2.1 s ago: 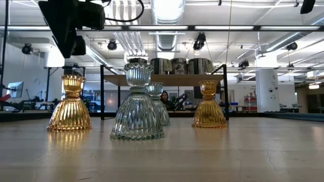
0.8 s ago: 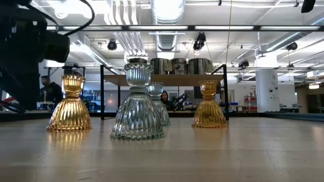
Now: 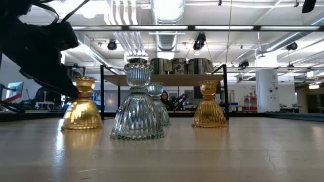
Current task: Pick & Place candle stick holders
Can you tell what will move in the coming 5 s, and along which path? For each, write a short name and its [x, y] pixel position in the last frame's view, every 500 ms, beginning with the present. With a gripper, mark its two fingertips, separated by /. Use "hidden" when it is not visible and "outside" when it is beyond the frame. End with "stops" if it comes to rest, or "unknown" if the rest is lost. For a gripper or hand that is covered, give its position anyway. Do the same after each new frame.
amber glass candlestick holder: [83, 103] [90, 104] [95, 103] [104, 91] [113, 78] [122, 64] stops
robot's left gripper: [81, 99]/[78, 95] [89, 99]/[86, 98] [105, 107]/[104, 106] [121, 88]/[123, 87] [130, 53]/[135, 51] [125, 59]/[130, 58] [127, 66]/[132, 65] [127, 66]/[132, 65] [124, 67]/[131, 65] [122, 67]/[132, 65] [124, 40]/[134, 34]

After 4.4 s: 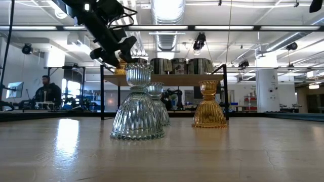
clear glass candlestick holder: [155, 104] [155, 104] [155, 104] [156, 104] [161, 104] [165, 104] [169, 104] stops
robot's left gripper: [122, 68]/[132, 65] [124, 50]/[134, 46] [130, 4]/outside [142, 19]/[138, 4] [133, 62]/[128, 53] [140, 97]/[137, 95] [156, 107]/[155, 108] [168, 95]/[170, 95] [169, 99]/[171, 98] [174, 105]/[176, 103] [176, 102]/[178, 101]

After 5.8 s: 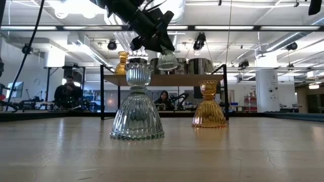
clear glass candlestick holder: [167, 56] [157, 61] [157, 52] [153, 55] [148, 58] [145, 62] [147, 64] stops
robot's left gripper: [167, 53]/[172, 51] [156, 59]/[161, 58] [158, 49]/[163, 48] [147, 50]/[154, 50] [147, 57]/[153, 57] [144, 63]/[150, 63] [145, 65]/[151, 65] [141, 67]/[154, 66] [141, 63]/[154, 62] [144, 60]/[157, 58] [134, 40]/[147, 35]

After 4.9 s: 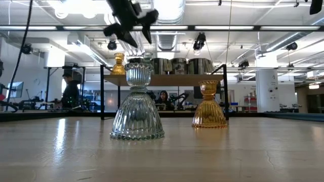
clear glass candlestick holder: [138, 102] [138, 102] [138, 102] [138, 102] [138, 102] [128, 101] [117, 101] [104, 100] [90, 99] [85, 94] [127, 61]
robot's left gripper: [137, 47]/[150, 43] outside outside outside [47, 65]/[19, 39] [41, 88]/[15, 67] stops
robot's right gripper: outside outside outside outside [201, 25]/[200, 35] [166, 80]/[168, 91] [125, 91]/[134, 102] [97, 89]/[112, 103] [73, 85]/[91, 99] [69, 82]/[80, 90] [107, 50]/[112, 57]

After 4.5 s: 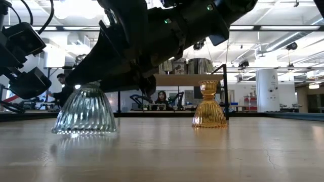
clear glass candlestick holder: [85, 94] [127, 61] [157, 45] [168, 51] [172, 55] [177, 60] [179, 63] stops
robot's right gripper: [69, 82]/[80, 90] [107, 50]/[112, 57] [149, 39]/[153, 44] [162, 47]/[165, 50] [167, 58]/[171, 59] [174, 60]/[179, 61] [173, 60]/[178, 61] [174, 62]/[179, 64] [172, 62]/[181, 64] [166, 54]/[176, 56] [168, 25]/[179, 29]

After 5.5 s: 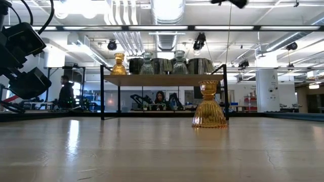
amber glass candlestick holder: [209, 104] [209, 104] [209, 104] [209, 104] [205, 104] [202, 104] [200, 104] [202, 102] [205, 83] [210, 53] [214, 29]
robot's right gripper: outside/[209, 3] outside/[232, 0] [243, 57]/[244, 65] [216, 104]/[224, 104] [201, 110]/[215, 109] [190, 106]/[205, 104] [180, 98]/[196, 99] [185, 102]/[191, 102] [183, 95]/[189, 94] [187, 54]/[192, 56] [199, 30]/[202, 33]

